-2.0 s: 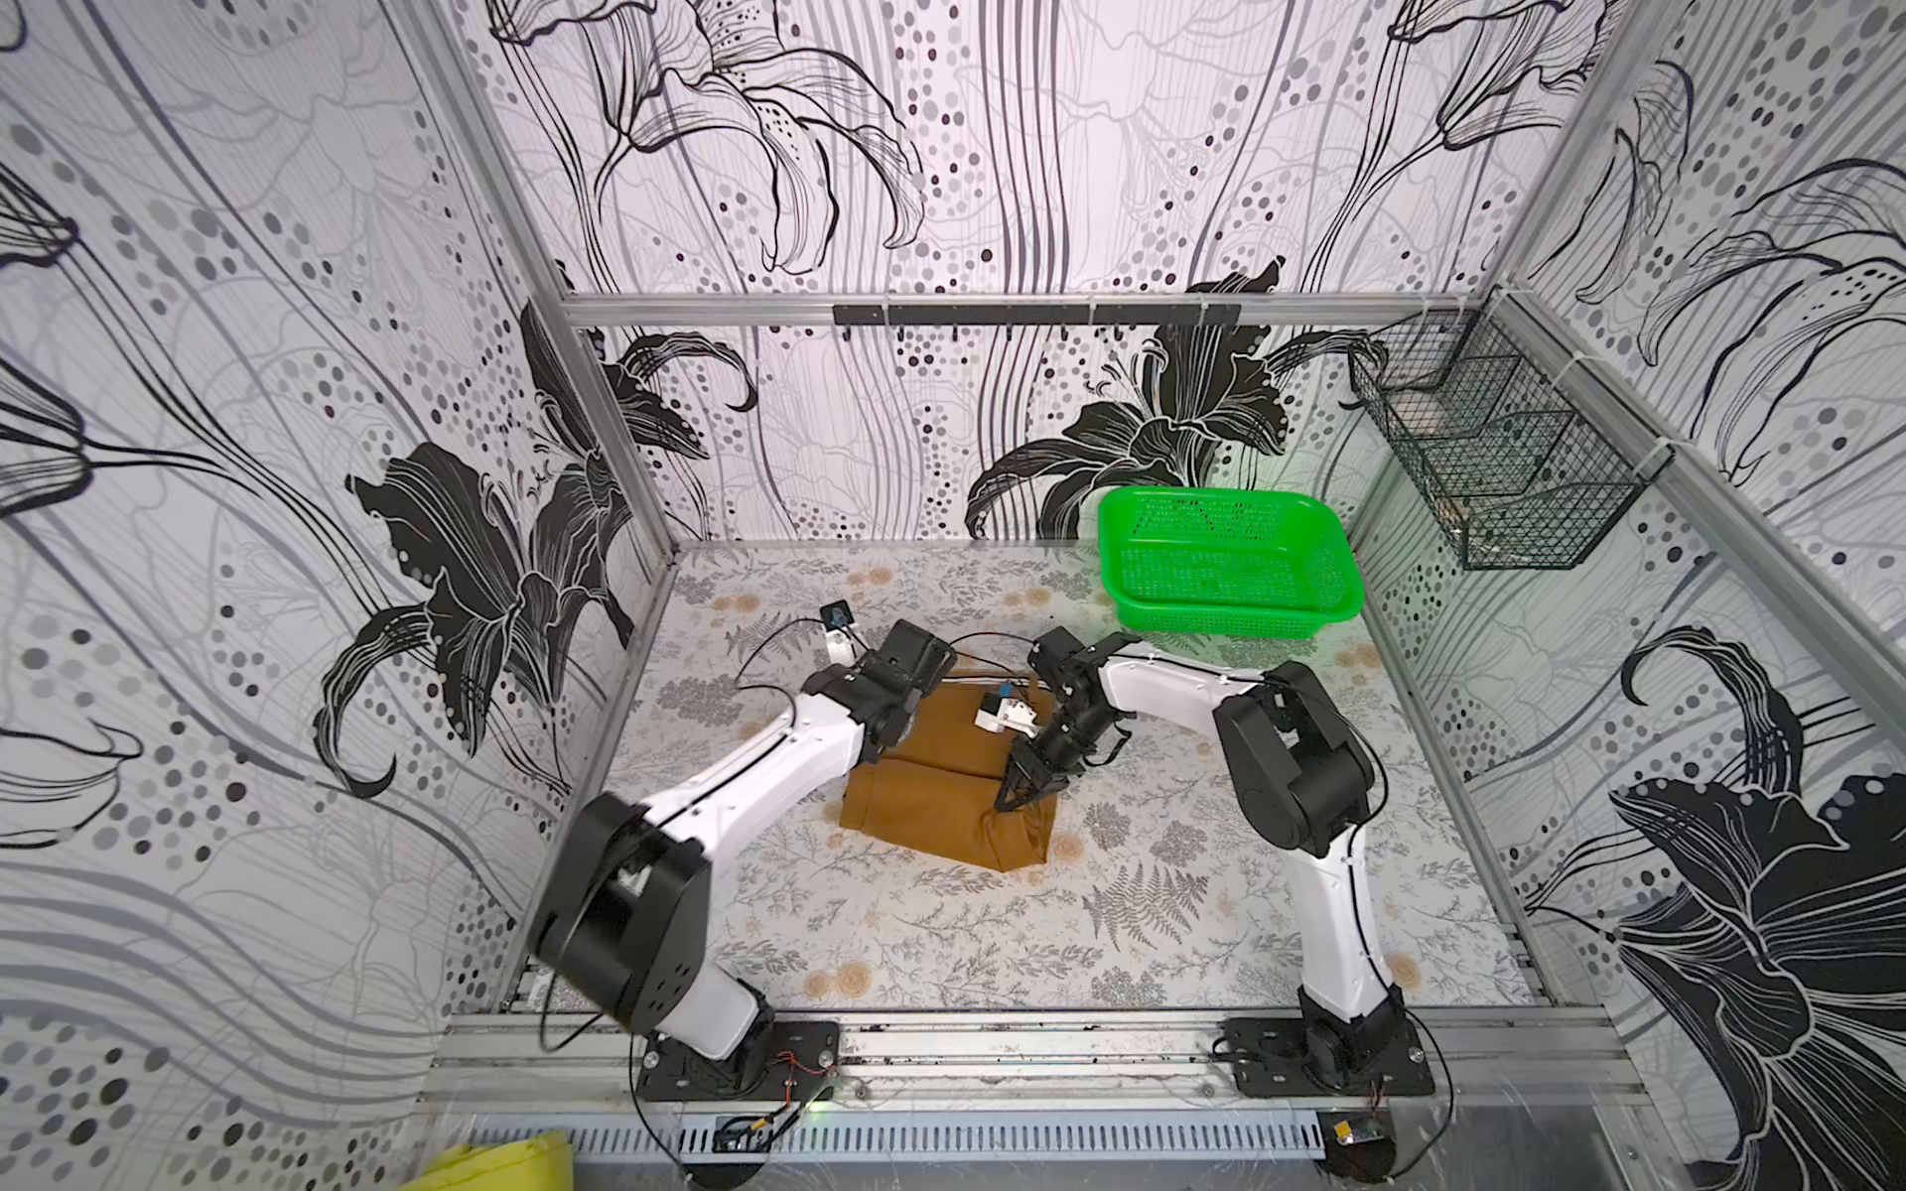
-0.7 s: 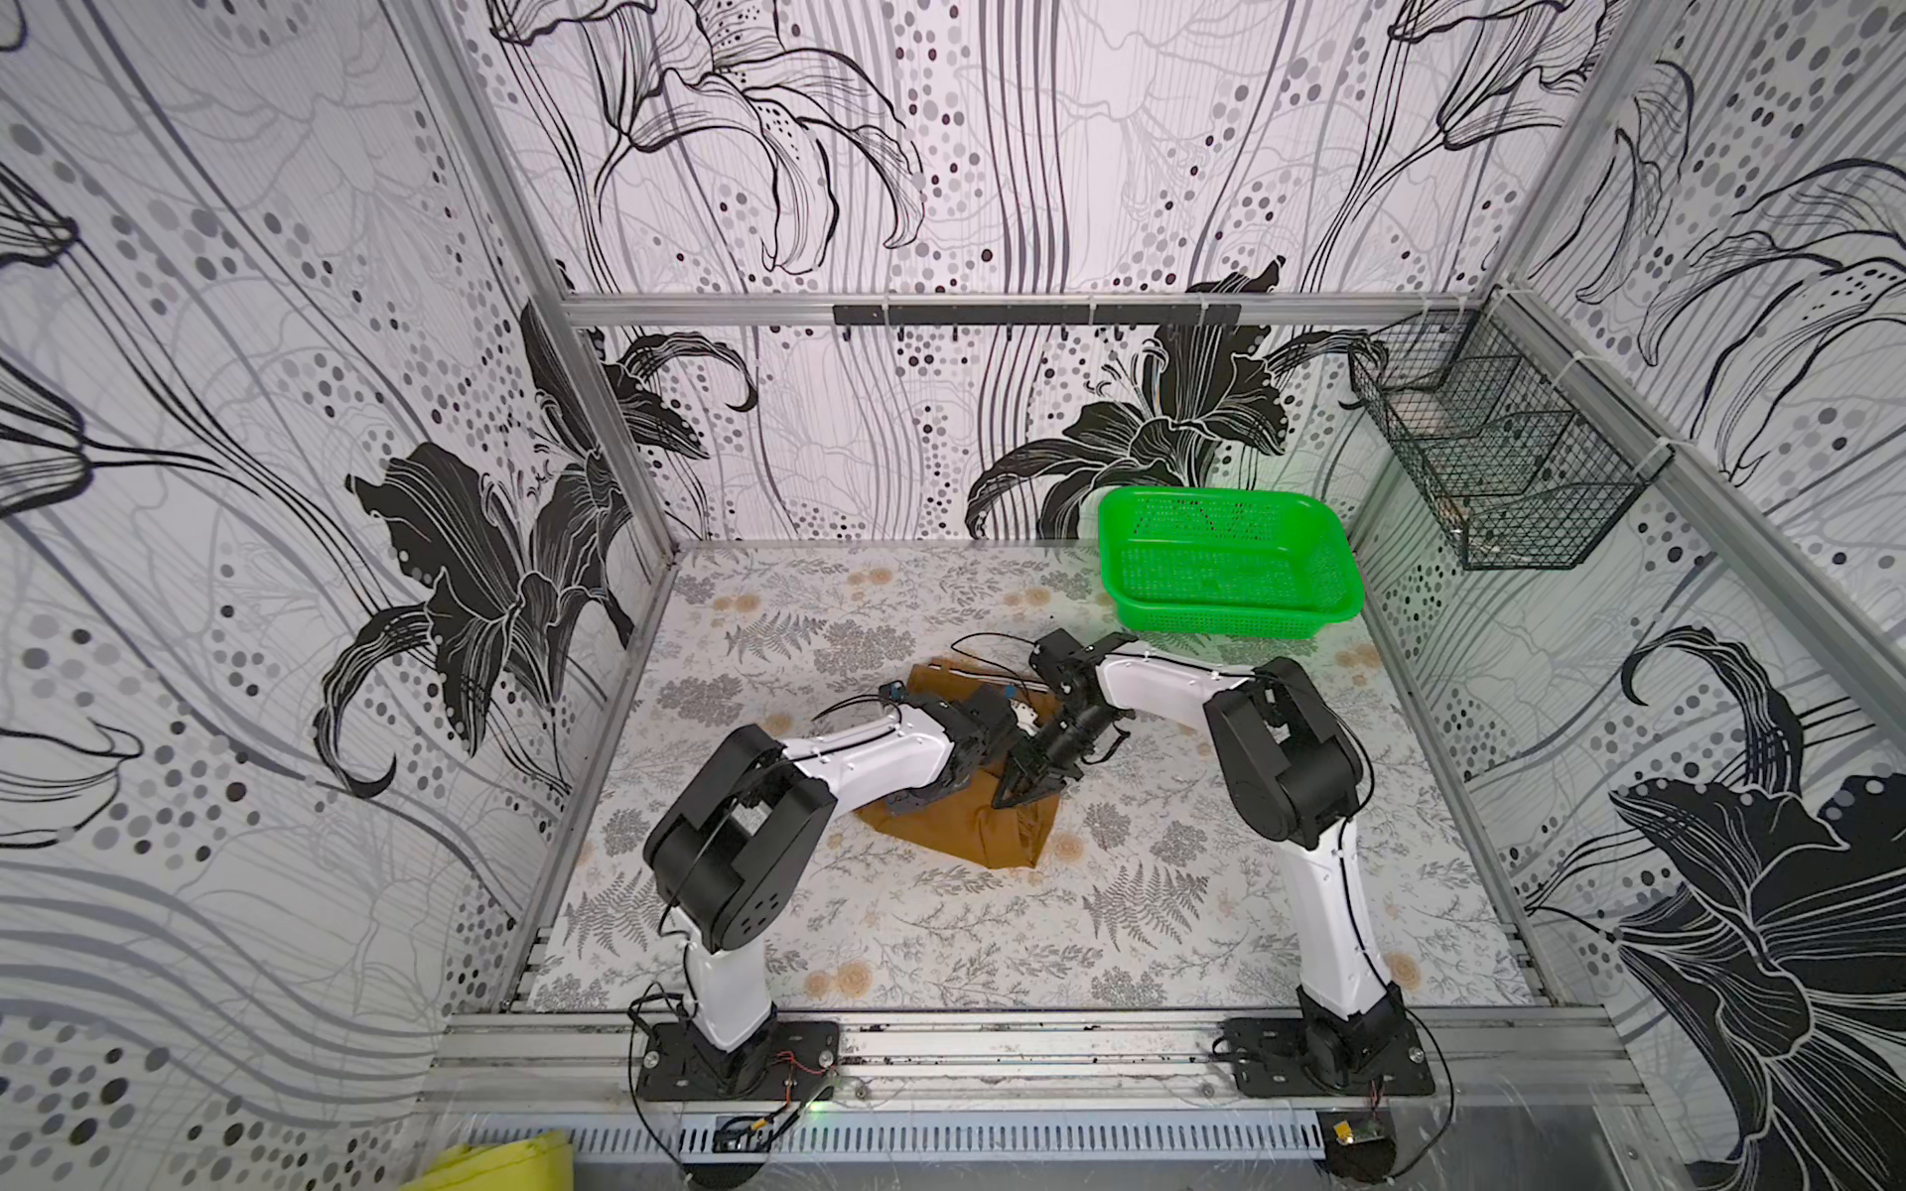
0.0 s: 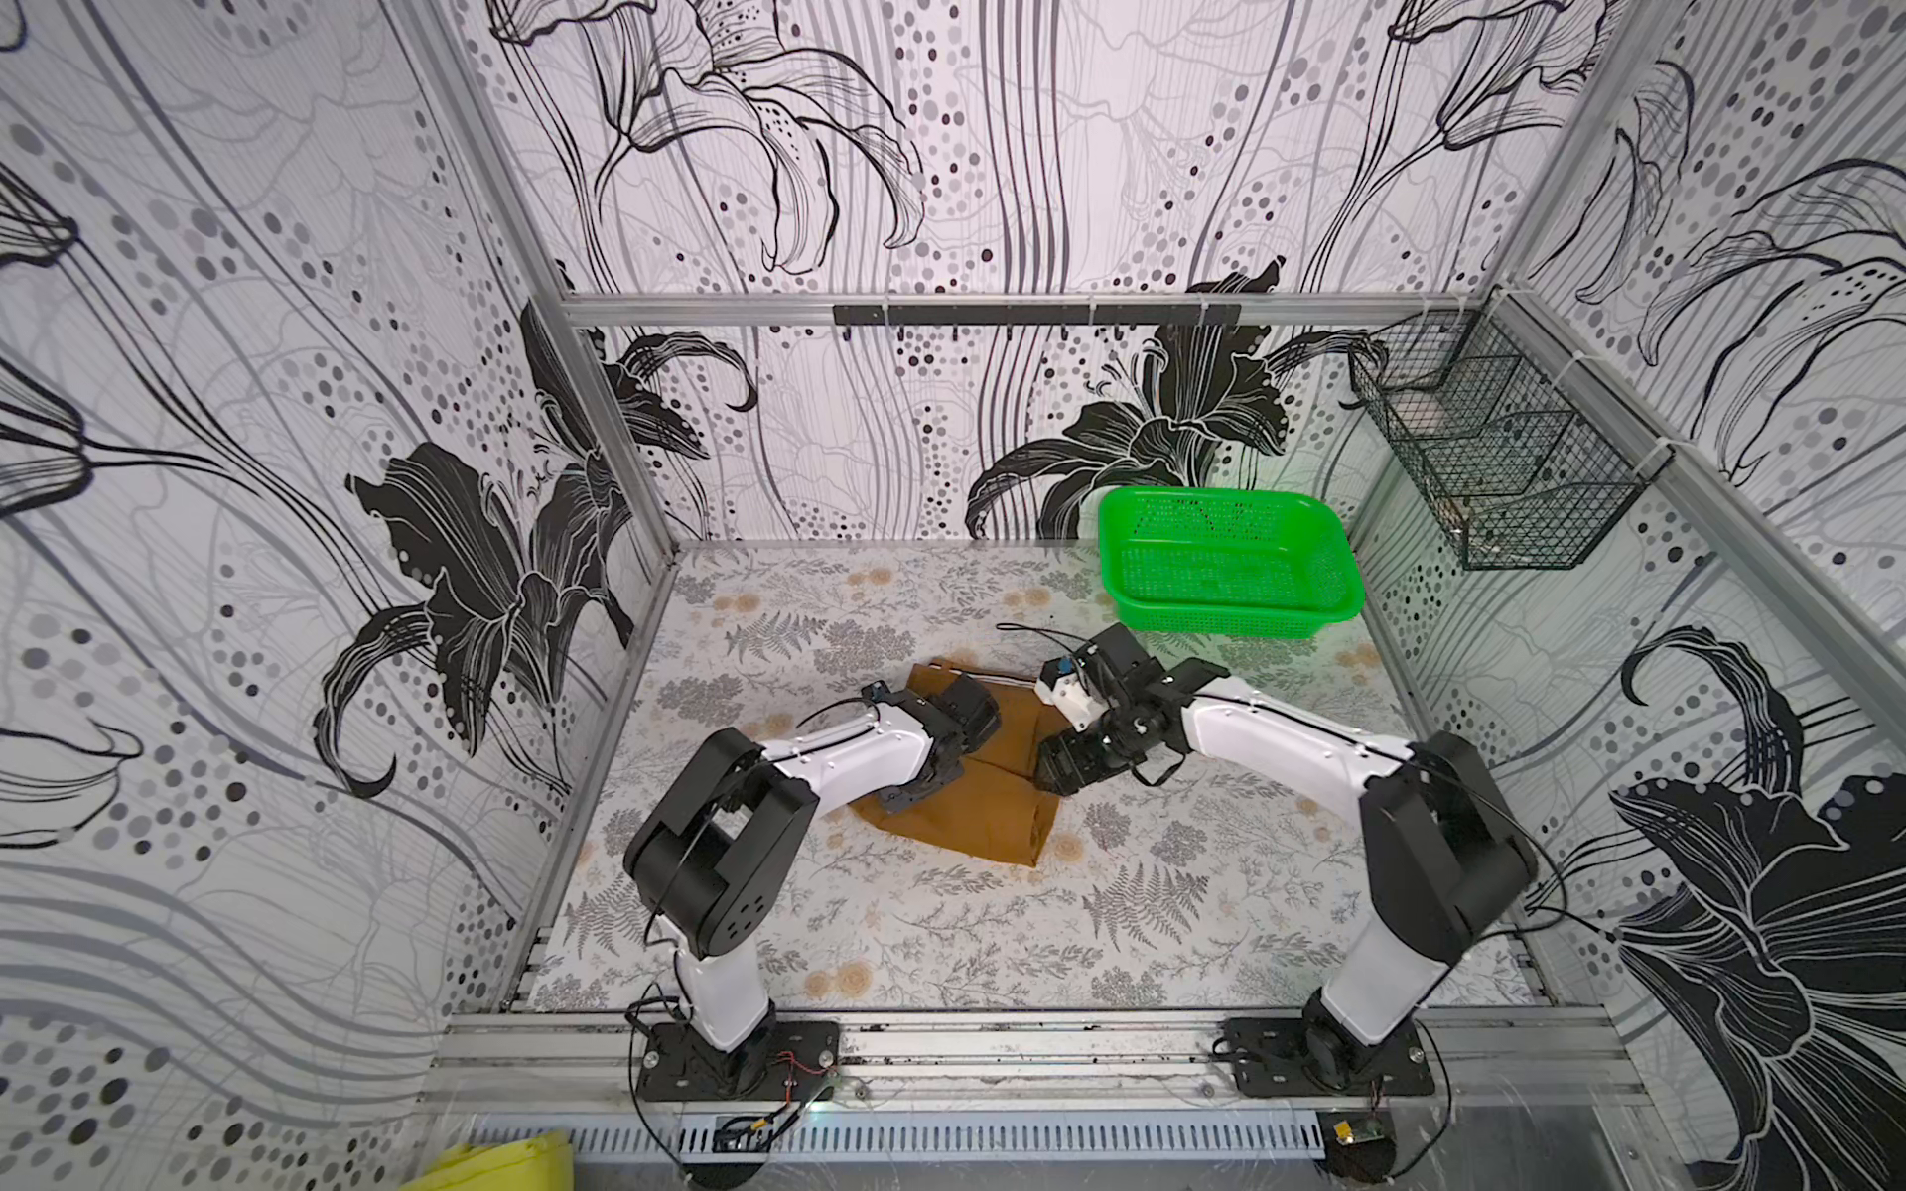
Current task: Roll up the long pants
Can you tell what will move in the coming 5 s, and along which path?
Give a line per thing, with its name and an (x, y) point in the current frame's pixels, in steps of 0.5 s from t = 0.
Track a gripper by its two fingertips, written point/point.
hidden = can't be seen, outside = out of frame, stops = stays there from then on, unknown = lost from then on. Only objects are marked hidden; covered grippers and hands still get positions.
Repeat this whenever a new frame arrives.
brown long pants: (965, 762) (969, 762) (971, 762) (971, 762) (971, 760) (973, 752) (974, 745) (949, 796) (930, 839) (934, 846) (932, 865)
right gripper: (1036, 765)/(1045, 789) (1048, 754)/(1076, 790) (1031, 774)/(1079, 801) (989, 850)/(1041, 865) (975, 830)/(1020, 845) (968, 814)/(1008, 827) (970, 805)/(1006, 817) (917, 839)/(941, 856) (897, 878)/(914, 897) (962, 906)/(988, 921) (965, 920)/(993, 932)

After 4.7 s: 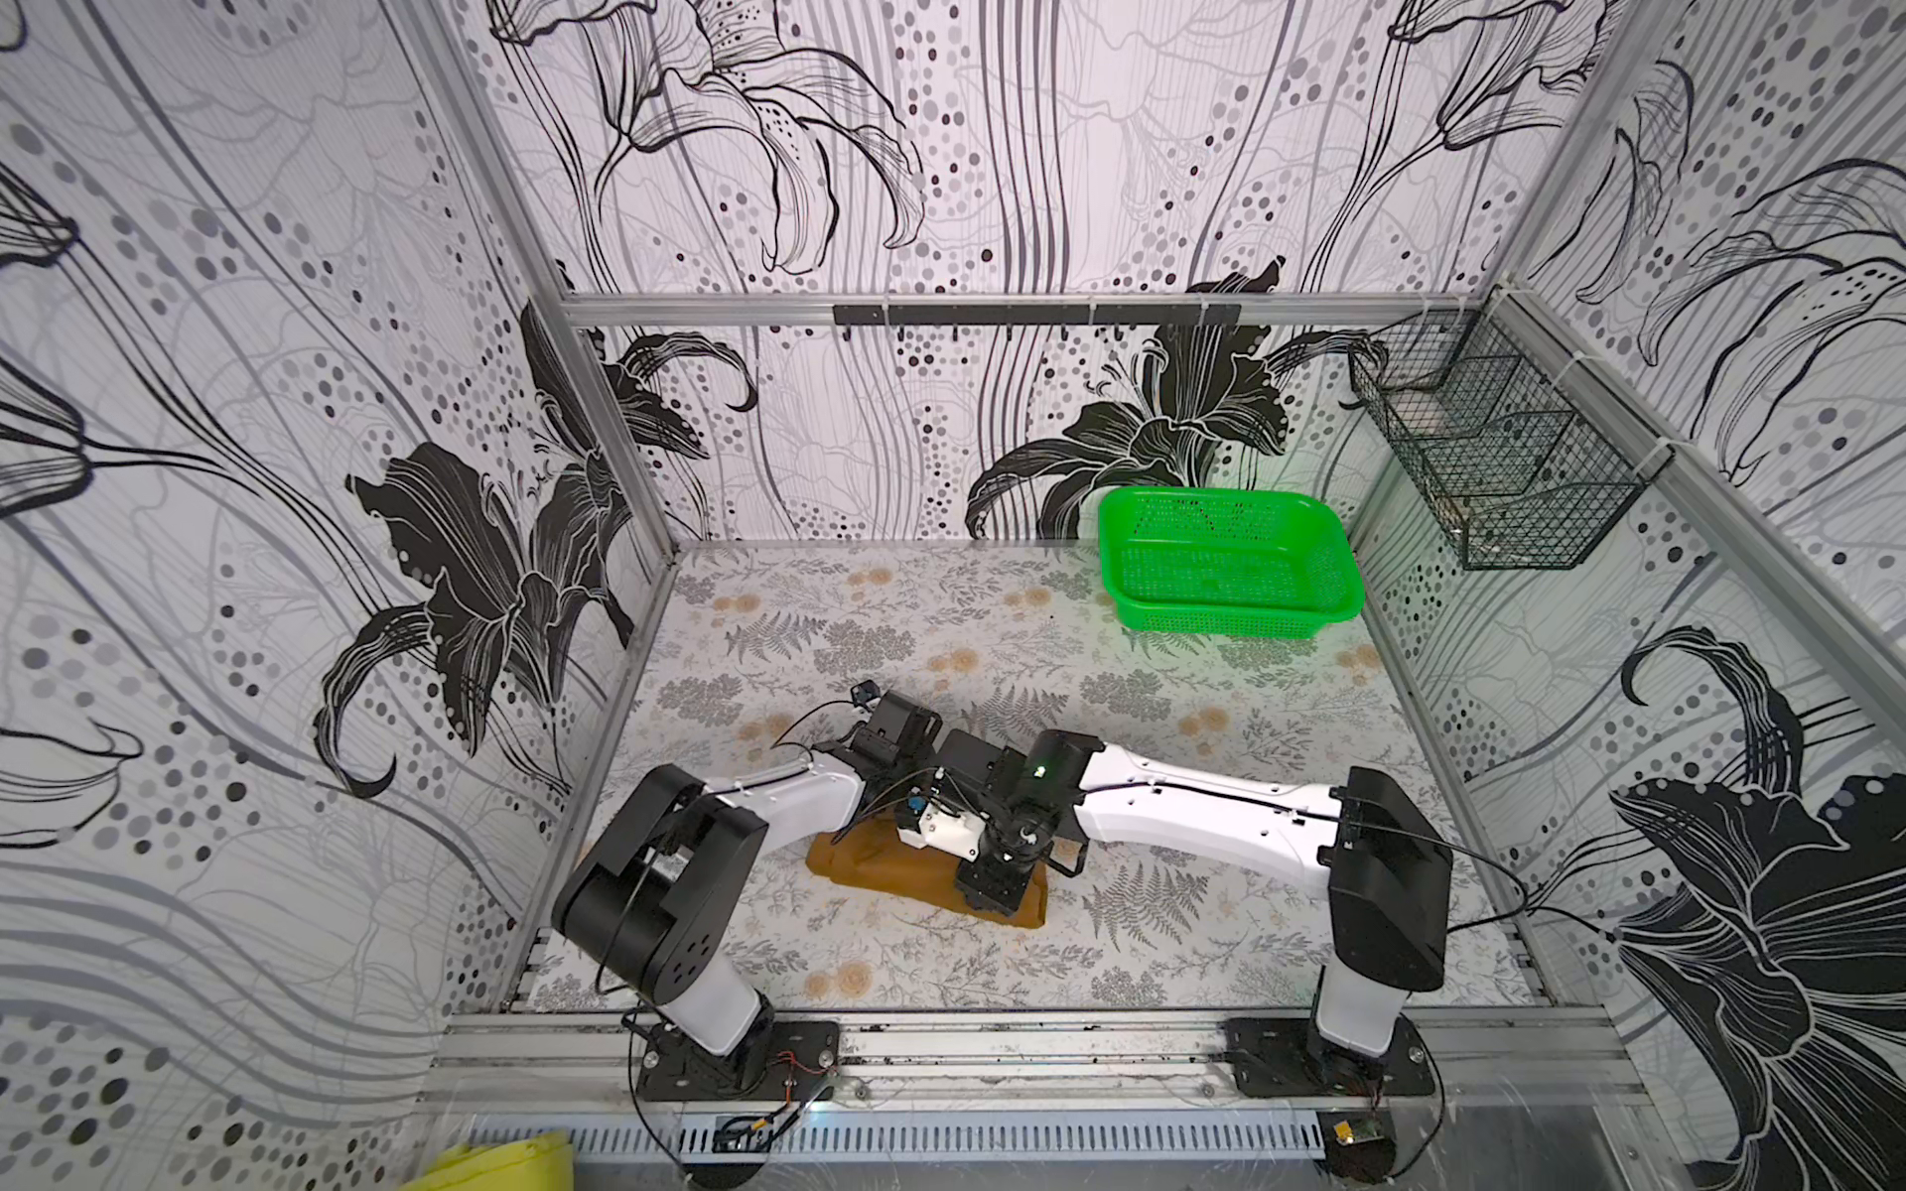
brown long pants: (938, 846) (928, 882) (921, 898) (923, 897) (927, 885) (924, 872) stops
right gripper: (968, 893)/(995, 908) (963, 943)/(992, 953) (959, 955)/(989, 966) (967, 933)/(984, 942) (970, 888)/(983, 896) (968, 862)/(980, 868) (962, 860)/(974, 866) (962, 860)/(974, 866) (962, 856)/(974, 862) (962, 852)/(974, 858) (1021, 738)/(1028, 765)

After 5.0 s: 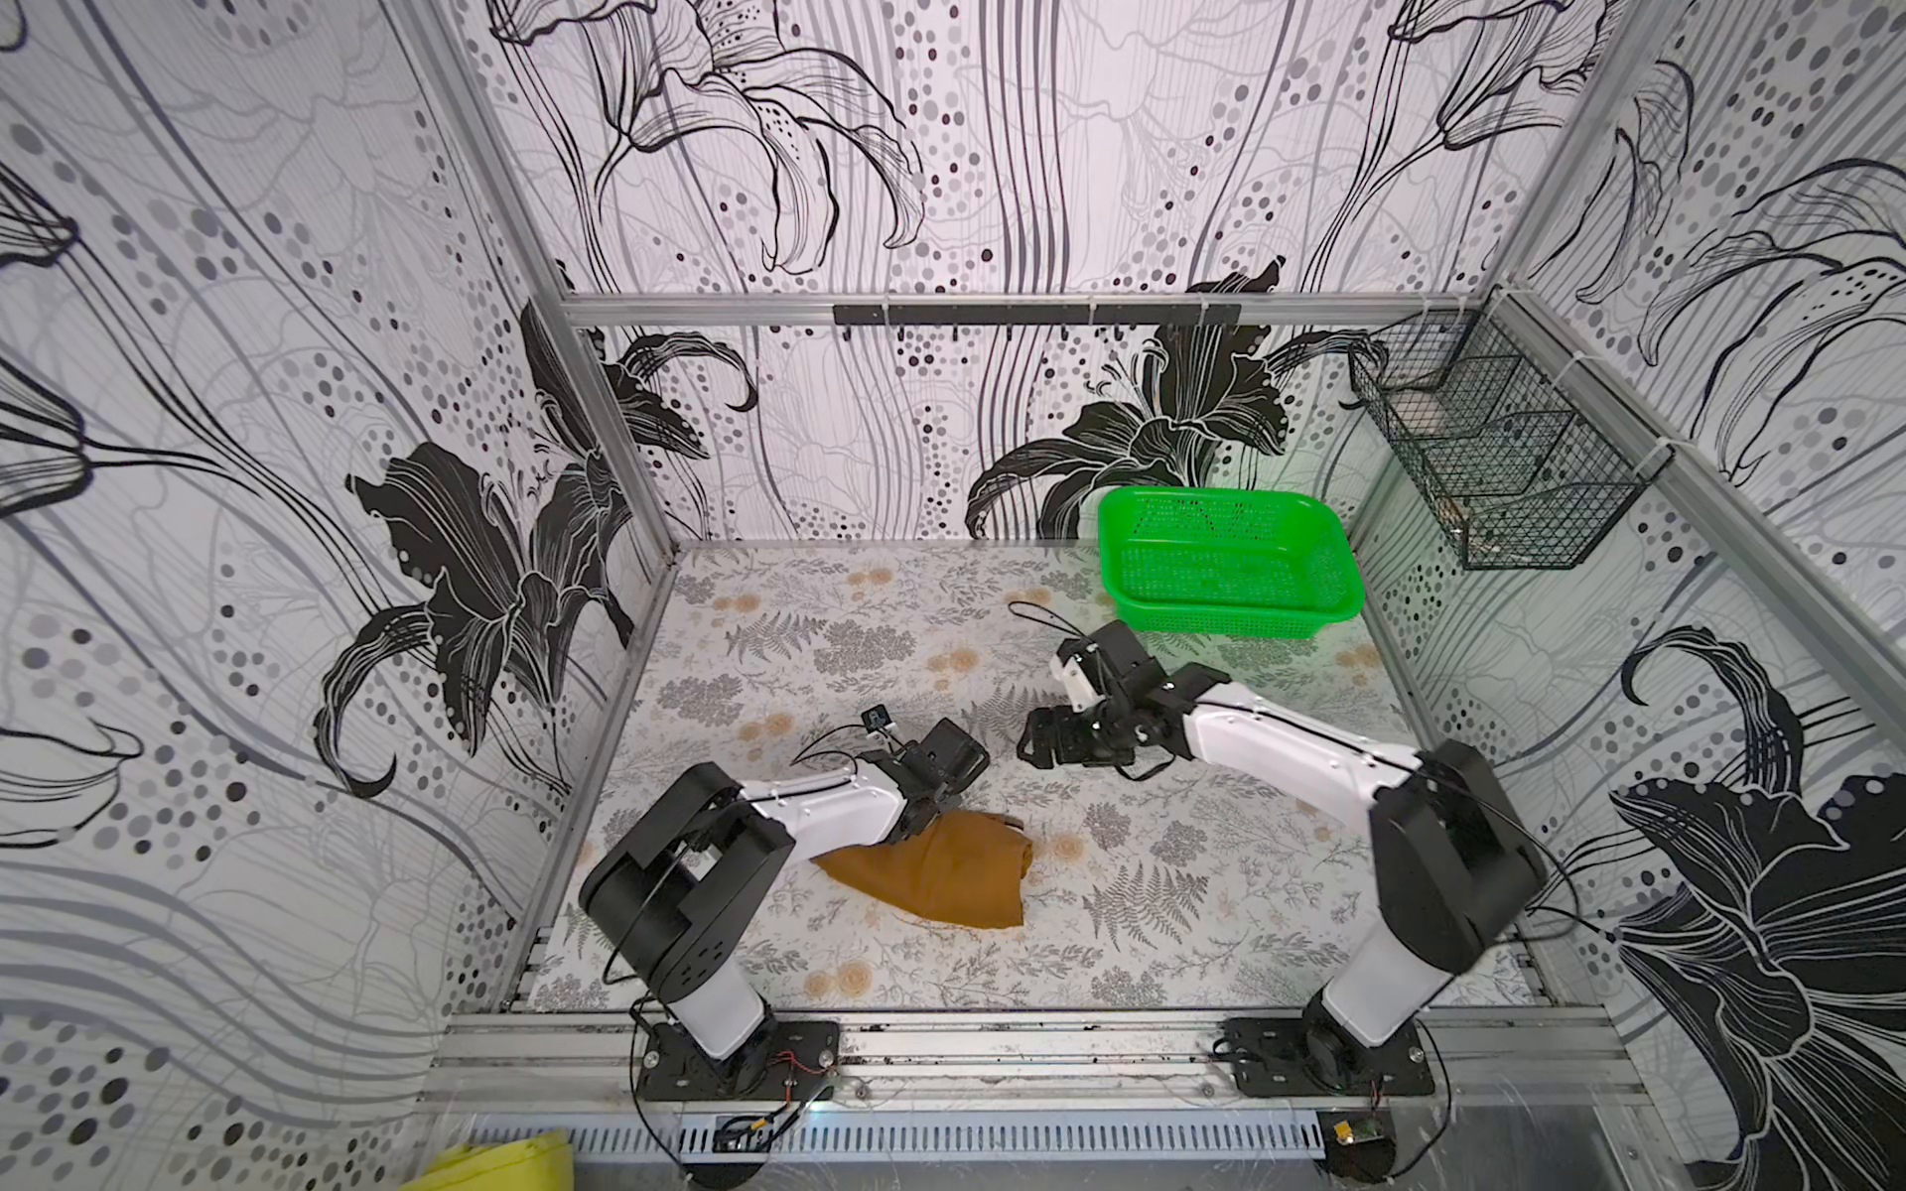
brown long pants: (932, 863) (930, 863) (926, 866) (917, 863) (917, 863) (897, 863) (936, 807) (1014, 702) (1123, 572) (1175, 535) (1189, 553)
left gripper: (902, 831)/(926, 828) (902, 831)/(926, 828) (899, 831)/(923, 828) (894, 831)/(917, 828) (894, 831)/(917, 828) (888, 826)/(912, 825) (879, 787)/(904, 790) (865, 784)/(892, 784) (864, 783)/(890, 781) (866, 785)/(894, 780) (870, 786)/(905, 773)
right gripper: (1021, 738)/(1028, 765) (1027, 857)/(1038, 889) (995, 860)/(1010, 899) (938, 849)/(956, 881) (941, 852)/(956, 881) (934, 847)/(949, 871) (983, 790)/(997, 813) (1059, 687)/(1071, 708) (1170, 561)/(1182, 582) (1217, 522)/(1229, 541) (1224, 541)/(1236, 556)

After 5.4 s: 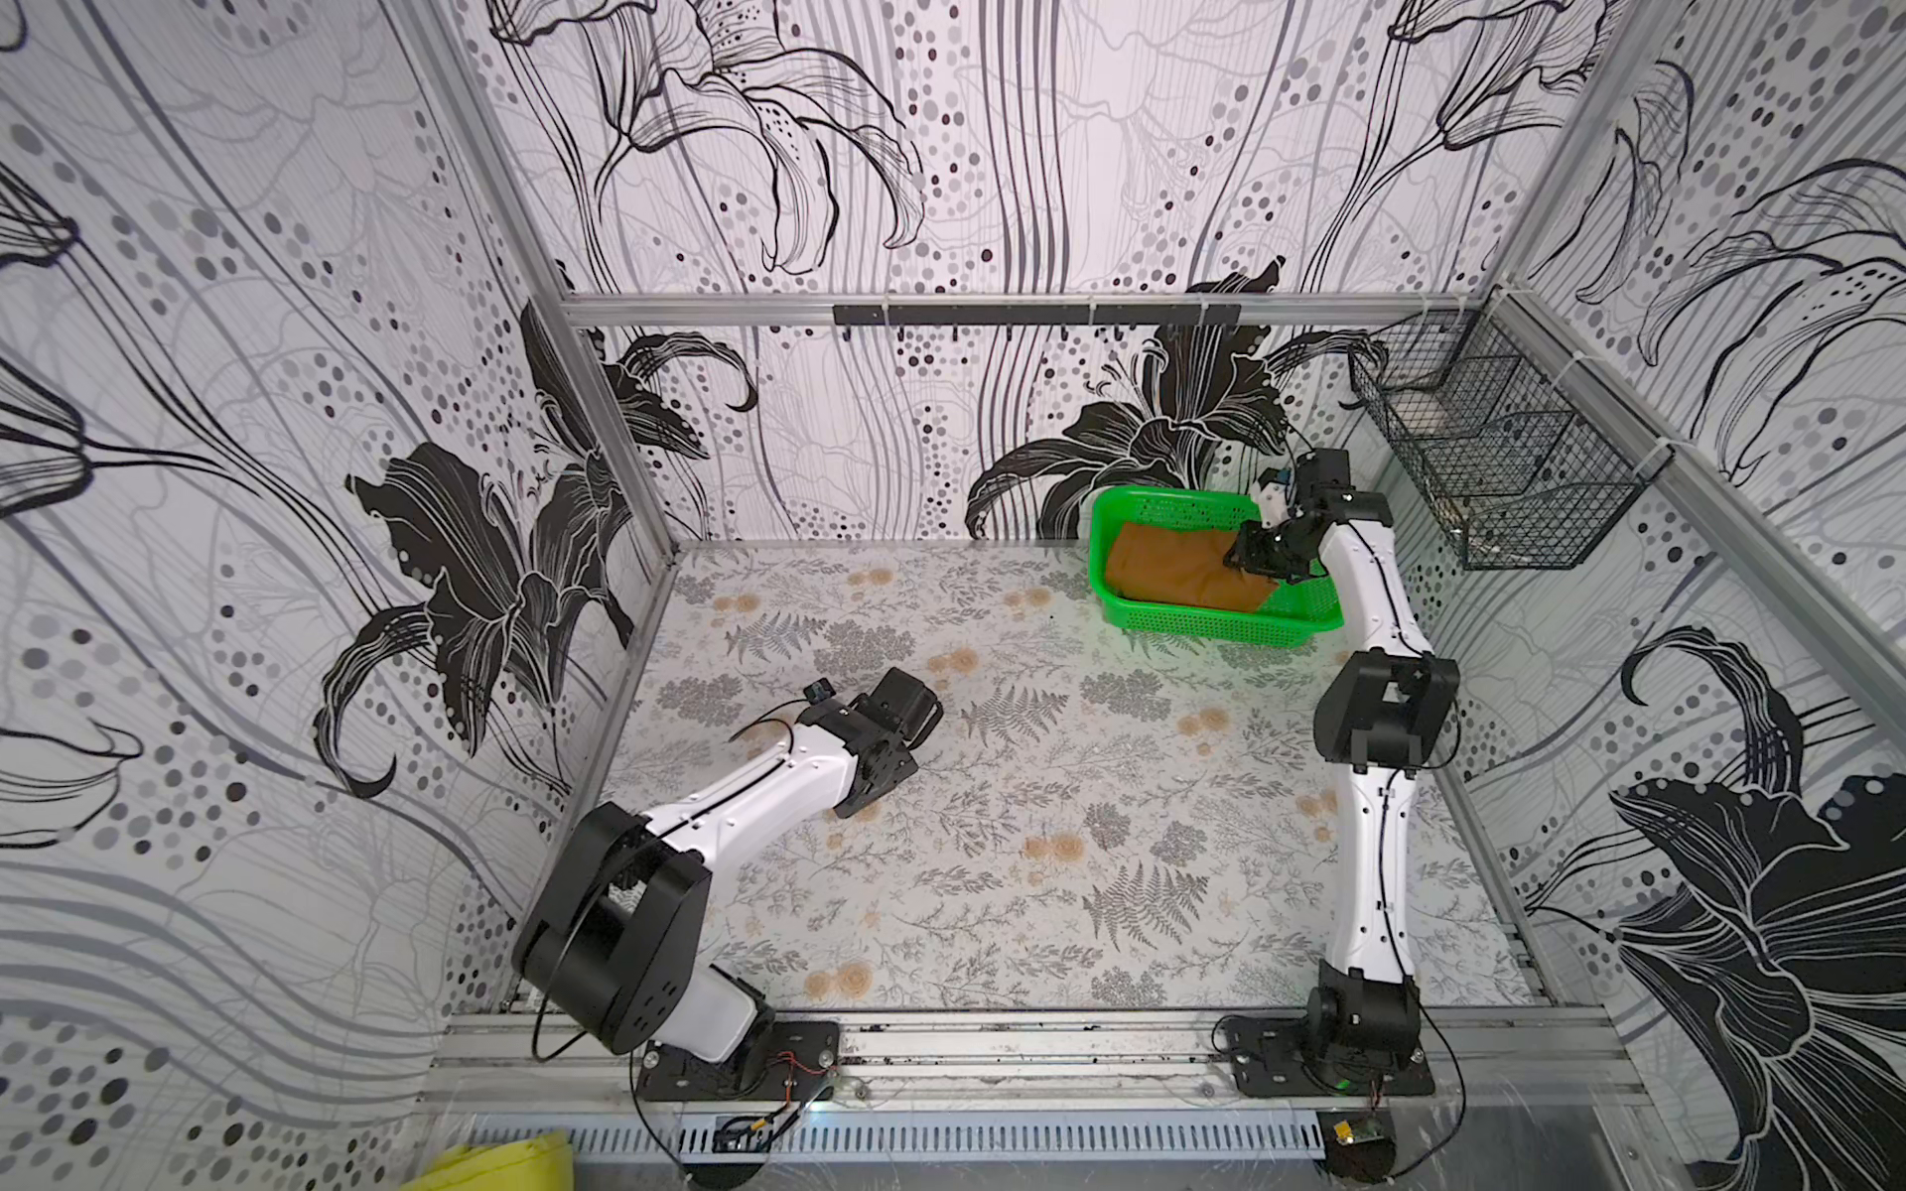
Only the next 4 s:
left gripper: (873, 786)/(911, 768) (873, 786)/(911, 768) (873, 782)/(911, 764) (876, 771)/(913, 755) (857, 761)/(905, 745) (751, 756)/(861, 735) (686, 751)/(810, 724) (682, 734)/(778, 700) (682, 715)/(783, 679)
right gripper: (1224, 554)/(1236, 569) (1230, 542)/(1230, 569) (1238, 525)/(1233, 555) (1187, 510)/(1188, 538) (1156, 522)/(1163, 552) (1202, 648)/(1214, 689) (1223, 719)/(1239, 770) (1211, 712)/(1230, 768) (1209, 712)/(1230, 768)

